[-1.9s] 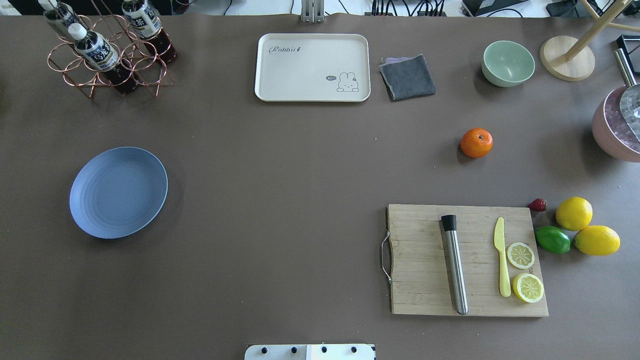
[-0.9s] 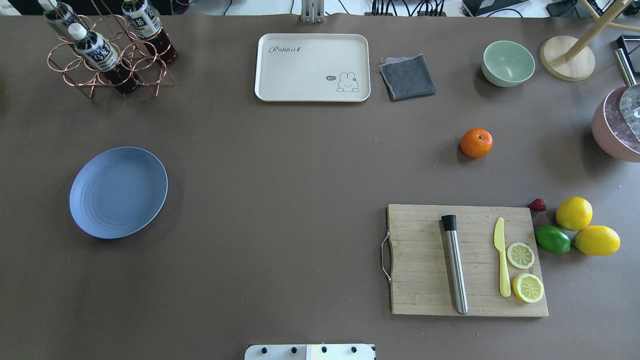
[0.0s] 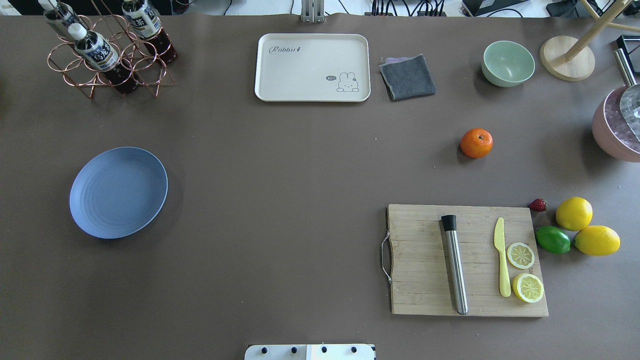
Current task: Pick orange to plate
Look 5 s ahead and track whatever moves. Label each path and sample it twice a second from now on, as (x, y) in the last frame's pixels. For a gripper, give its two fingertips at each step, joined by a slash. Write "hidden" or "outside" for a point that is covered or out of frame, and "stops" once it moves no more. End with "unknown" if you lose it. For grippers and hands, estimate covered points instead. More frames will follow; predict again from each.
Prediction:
blue plate: (119, 192) (119, 192) (119, 192) (119, 192) (119, 192) (119, 192) (139, 184) (234, 157) (306, 162) (310, 166) (310, 166)
robot's left gripper: outside outside outside (16, 156)/(45, 157) (63, 179)/(90, 179) (79, 185)/(96, 185) (101, 179)/(101, 179) (186, 157)/(187, 157) (263, 169)/(264, 169) (246, 164)/(266, 161) (130, 137)/(161, 135)
robot's right gripper: outside outside outside (615, 121)/outside (613, 123)/outside (613, 122)/outside (611, 121)/outside (606, 121)/outside (604, 122)/outside (597, 123)/(634, 118) (556, 118)/(592, 115)

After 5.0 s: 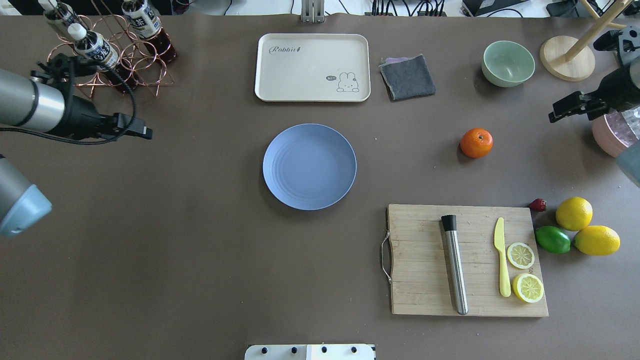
orange: (477, 143) (477, 143) (477, 143) (477, 143) (477, 143) (451, 139) (413, 132) (356, 142) (322, 159) (311, 169) (311, 170)
robot's left gripper: (116, 135)/(148, 134) outside outside outside outside outside outside outside outside outside outside
robot's right gripper: (551, 118)/(587, 116) (507, 123)/(543, 121) (484, 133)/(520, 131) (463, 137)/(497, 134) (456, 142)/(490, 139) (455, 143)/(483, 141) (412, 130)/(441, 131) (341, 137)/(370, 143) (303, 155)/(331, 161) (299, 166)/(327, 171) (296, 158)/(331, 165)

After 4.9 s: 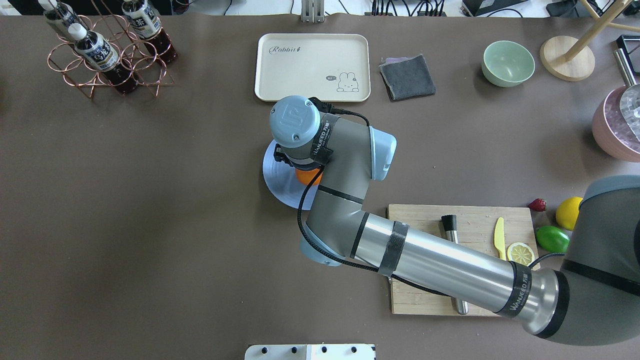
robot's right gripper: (296, 162)/(329, 168) (323, 120)/(359, 126) (449, 78)/(489, 75) (614, 90)/outside outside outside stops

